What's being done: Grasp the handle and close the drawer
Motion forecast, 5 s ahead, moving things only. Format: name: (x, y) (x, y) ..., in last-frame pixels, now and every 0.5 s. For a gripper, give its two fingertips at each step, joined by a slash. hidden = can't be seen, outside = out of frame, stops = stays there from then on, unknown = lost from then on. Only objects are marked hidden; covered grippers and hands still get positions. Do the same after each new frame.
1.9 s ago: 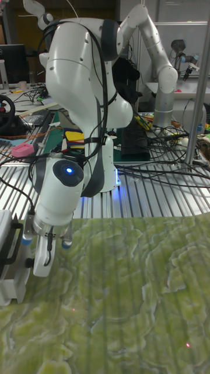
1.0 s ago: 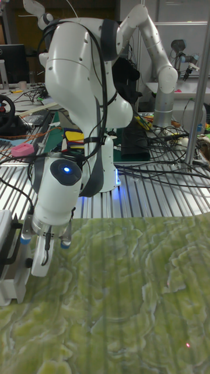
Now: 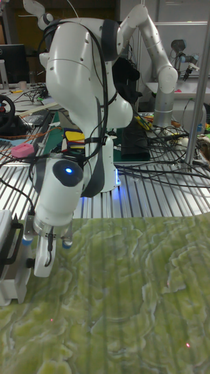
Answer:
white plastic drawer: (16, 267) (14, 267) (11, 267) (9, 267) (6, 267) (4, 268) hidden hidden hidden hidden hidden
white robot gripper: (39, 268)/(40, 263) (35, 269)/(37, 263) (32, 269)/(33, 264) (28, 269)/(29, 264) (23, 269)/(25, 264) (19, 270)/(20, 265) (13, 271)/(14, 265) (6, 271)/(8, 266) (3, 270)/(4, 265) (1, 270)/(2, 265) outside

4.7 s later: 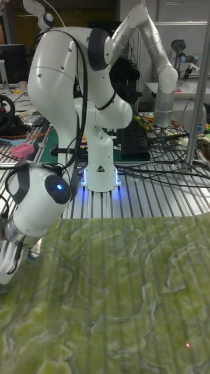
white robot gripper: (0, 270)/(2, 265) outside outside outside outside outside outside (1, 274)/(2, 269) (1, 275)/(3, 270) outside outside

